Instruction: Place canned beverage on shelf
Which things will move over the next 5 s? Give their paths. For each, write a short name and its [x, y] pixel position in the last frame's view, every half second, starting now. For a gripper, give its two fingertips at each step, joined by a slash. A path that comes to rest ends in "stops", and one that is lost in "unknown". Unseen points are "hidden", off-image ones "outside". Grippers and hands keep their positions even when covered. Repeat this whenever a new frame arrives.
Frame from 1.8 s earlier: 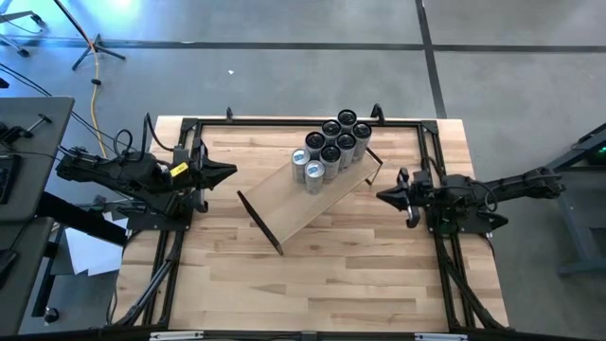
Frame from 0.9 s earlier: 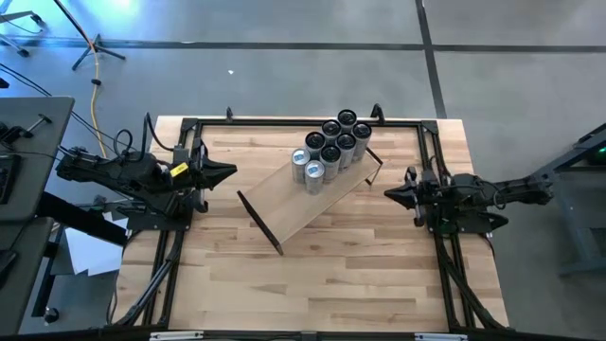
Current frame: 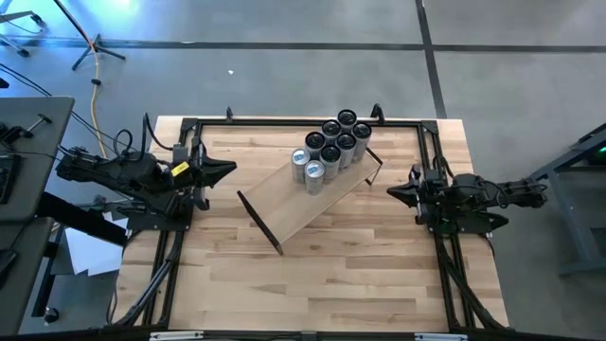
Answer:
robot's left gripper: [236, 164]/[236, 164] [236, 164]/[236, 164] [236, 163]/[236, 163] [236, 163]/[236, 163] [226, 162]/[226, 162] [206, 157]/[206, 157] [204, 162]/[204, 162] [216, 177]/[216, 177] [224, 187]/[224, 187] [226, 191]/[226, 191] [238, 193]/[238, 193]

